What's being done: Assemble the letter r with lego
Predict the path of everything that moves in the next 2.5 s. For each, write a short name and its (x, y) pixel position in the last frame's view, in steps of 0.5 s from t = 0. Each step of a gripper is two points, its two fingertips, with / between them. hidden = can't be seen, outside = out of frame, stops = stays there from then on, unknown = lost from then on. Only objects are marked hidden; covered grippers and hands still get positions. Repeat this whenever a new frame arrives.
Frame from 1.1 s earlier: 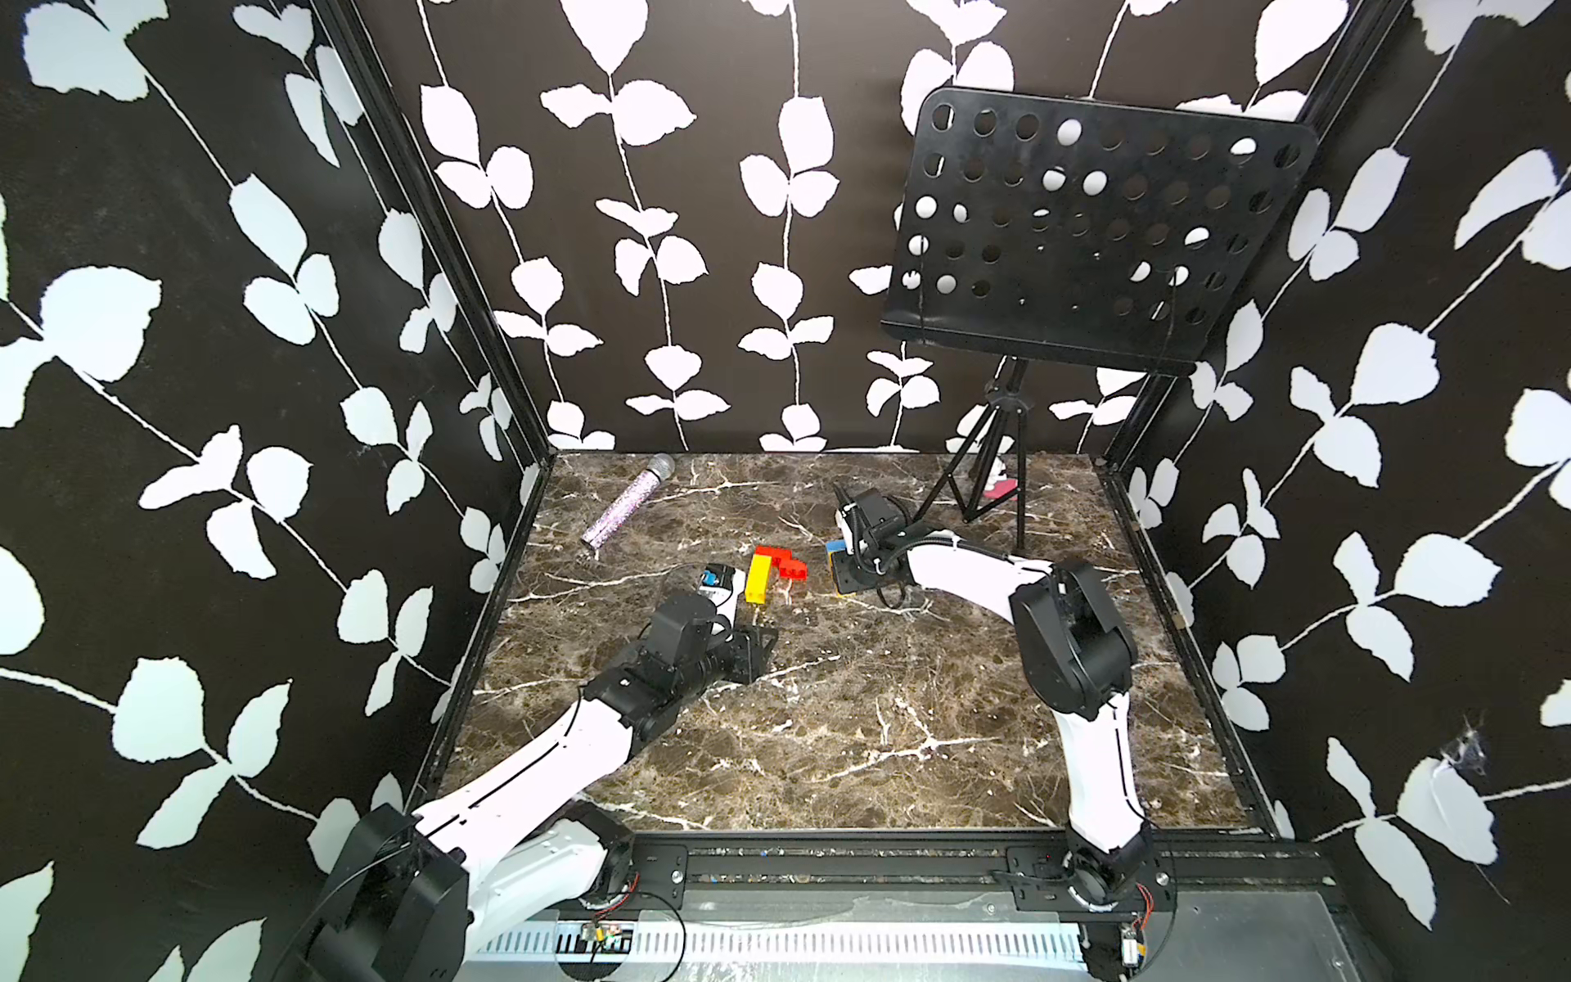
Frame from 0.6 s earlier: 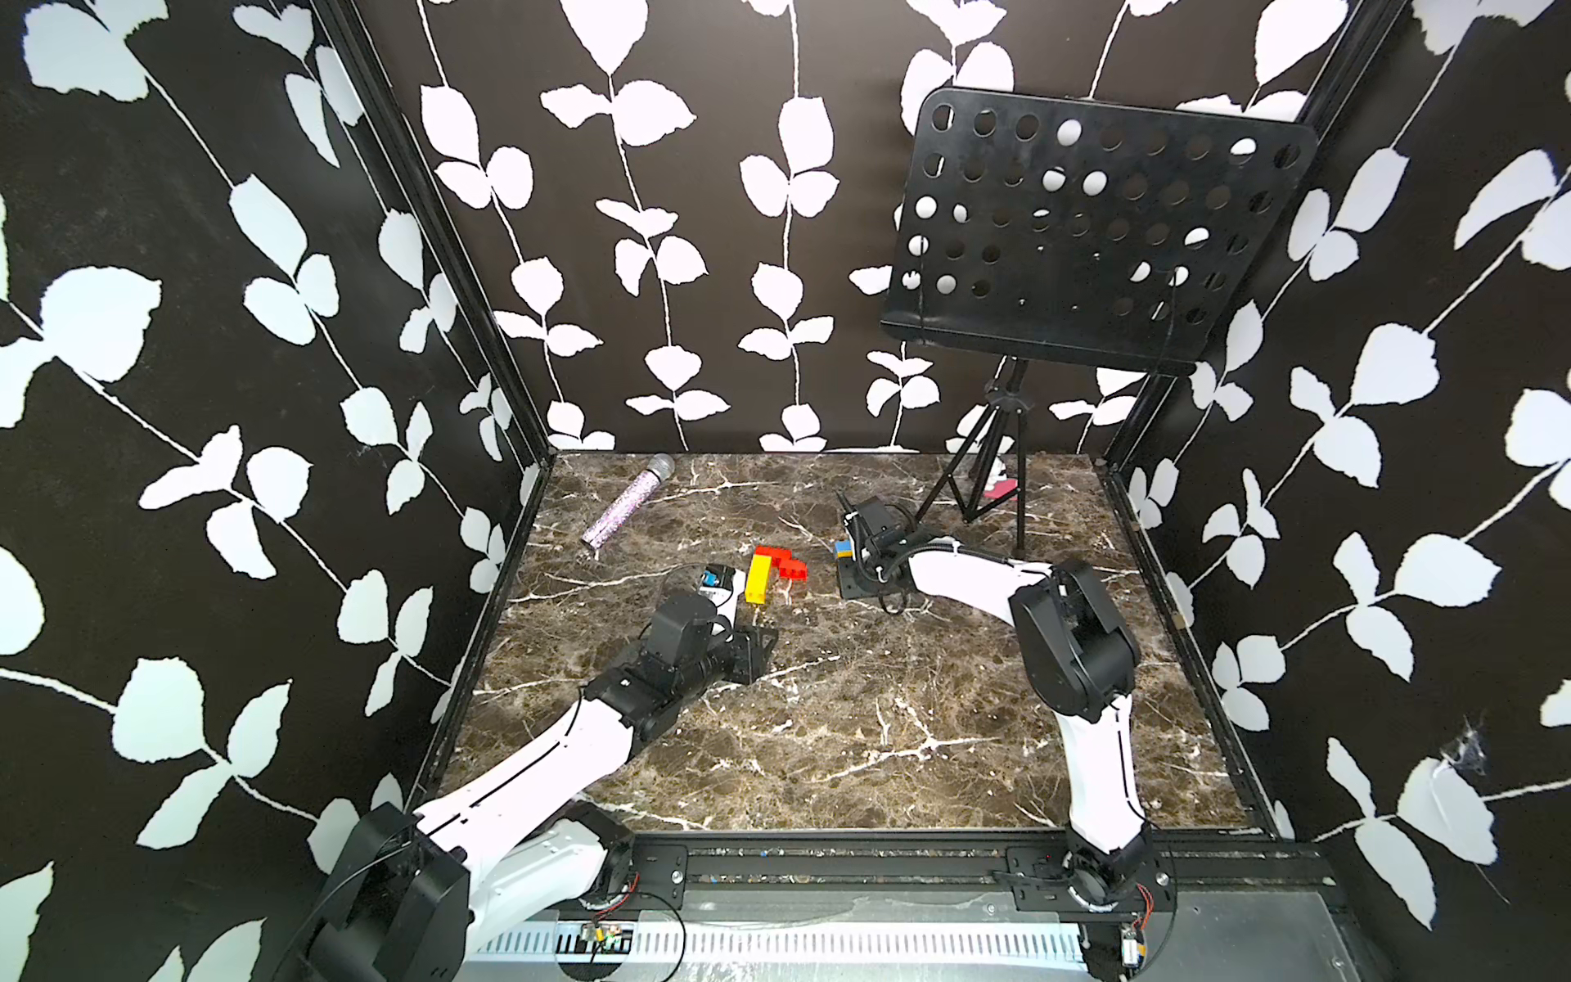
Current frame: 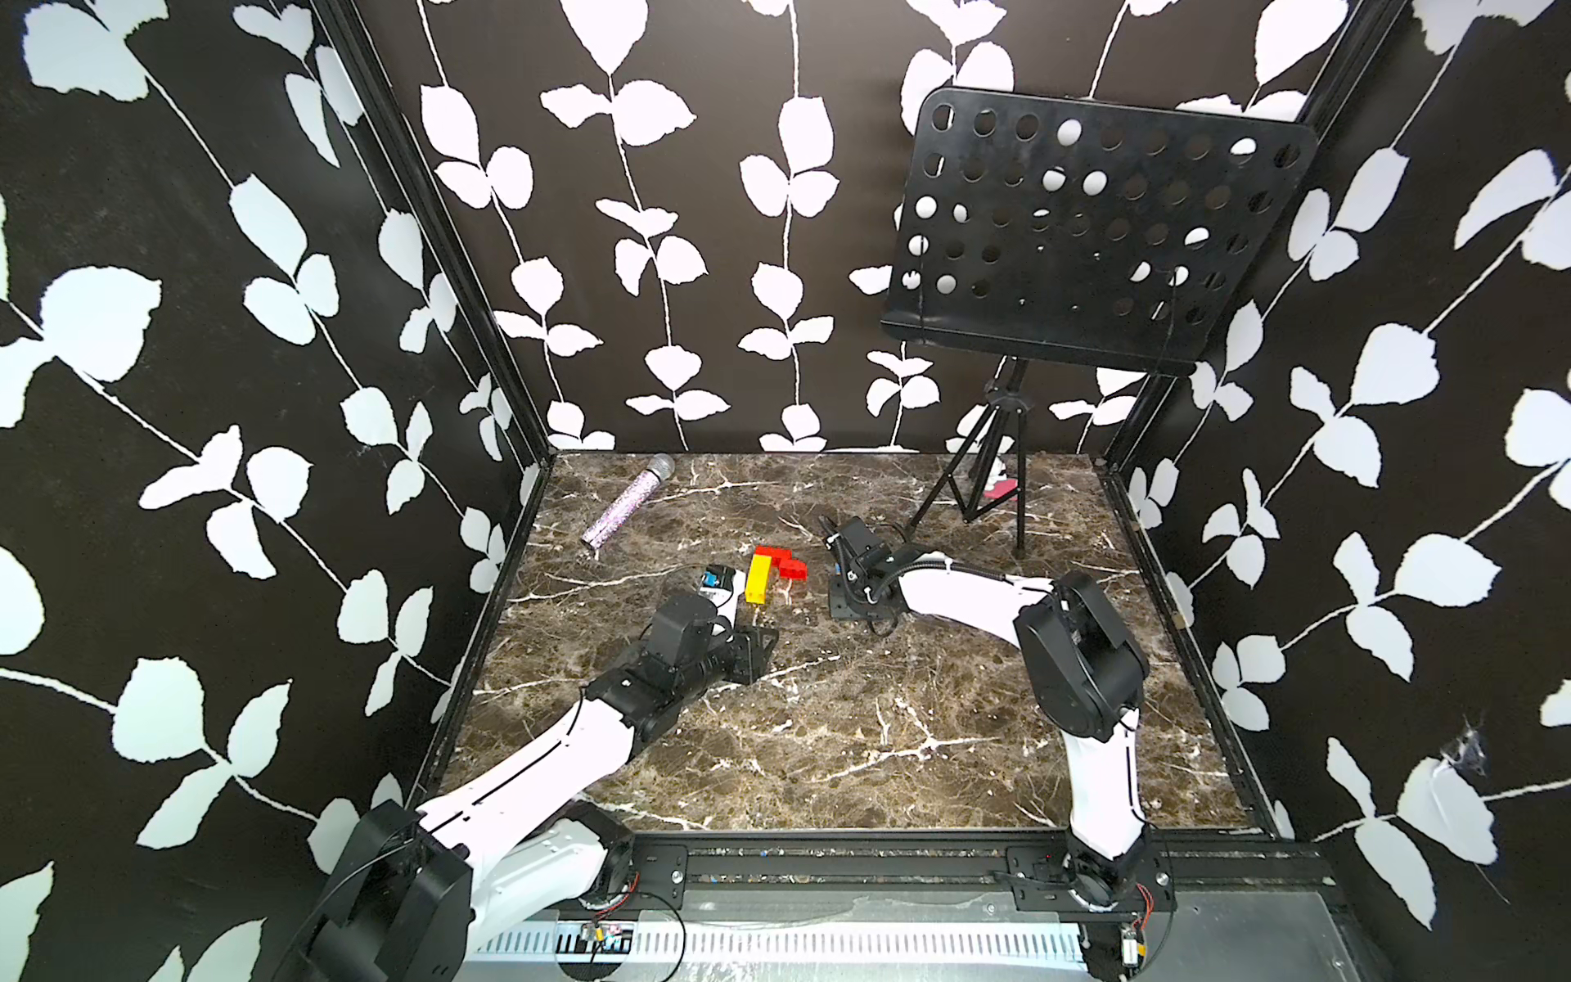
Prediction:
robot's left gripper: (752, 631)/(778, 636) (751, 632)/(778, 636) (697, 556)/(738, 558) (597, 587)/(663, 591) stops
robot's right gripper: (834, 603)/(849, 605) (834, 602)/(854, 604) (843, 572)/(898, 573) (1024, 565)/(1088, 578) (1031, 569)/(1092, 579) (1012, 605)/(1070, 609)

